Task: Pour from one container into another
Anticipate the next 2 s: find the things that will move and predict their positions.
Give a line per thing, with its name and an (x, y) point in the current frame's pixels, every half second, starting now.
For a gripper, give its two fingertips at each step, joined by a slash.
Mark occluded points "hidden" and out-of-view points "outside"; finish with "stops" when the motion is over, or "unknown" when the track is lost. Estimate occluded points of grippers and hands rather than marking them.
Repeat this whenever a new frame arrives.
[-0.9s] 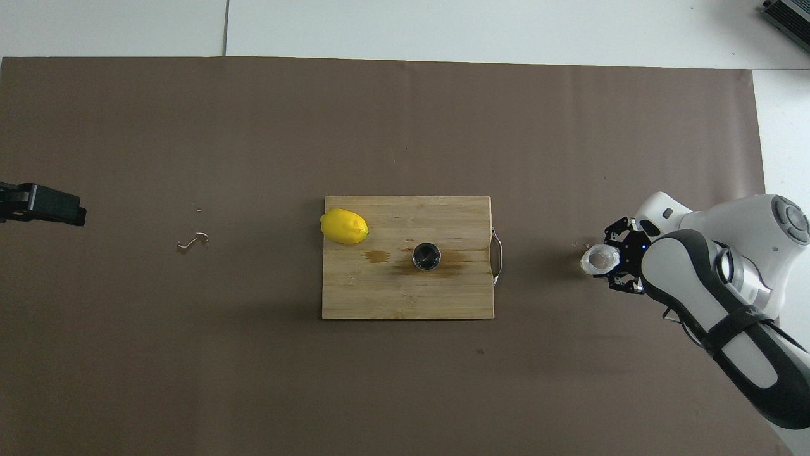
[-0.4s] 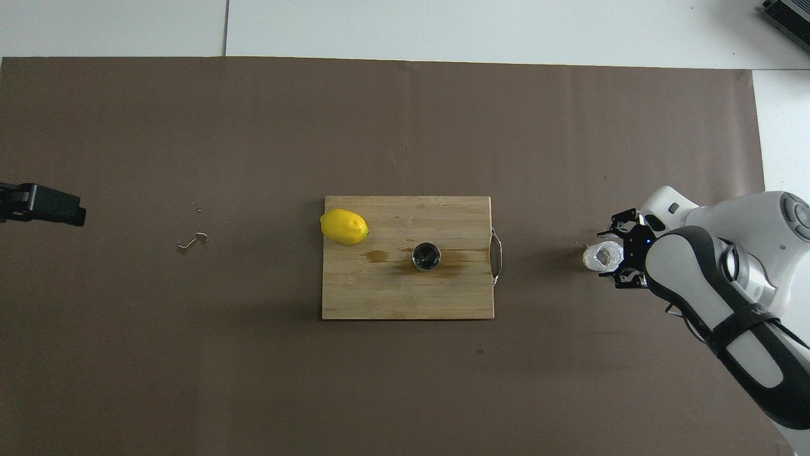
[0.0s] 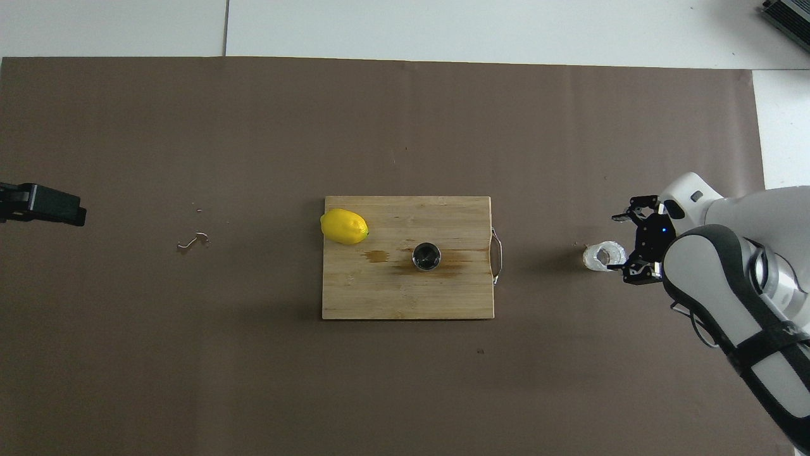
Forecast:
right gripper: (613, 218)/(609, 266) (611, 211)/(595, 259) (608, 224)/(608, 241) (636, 195)/(635, 207) (657, 186)/(655, 201)

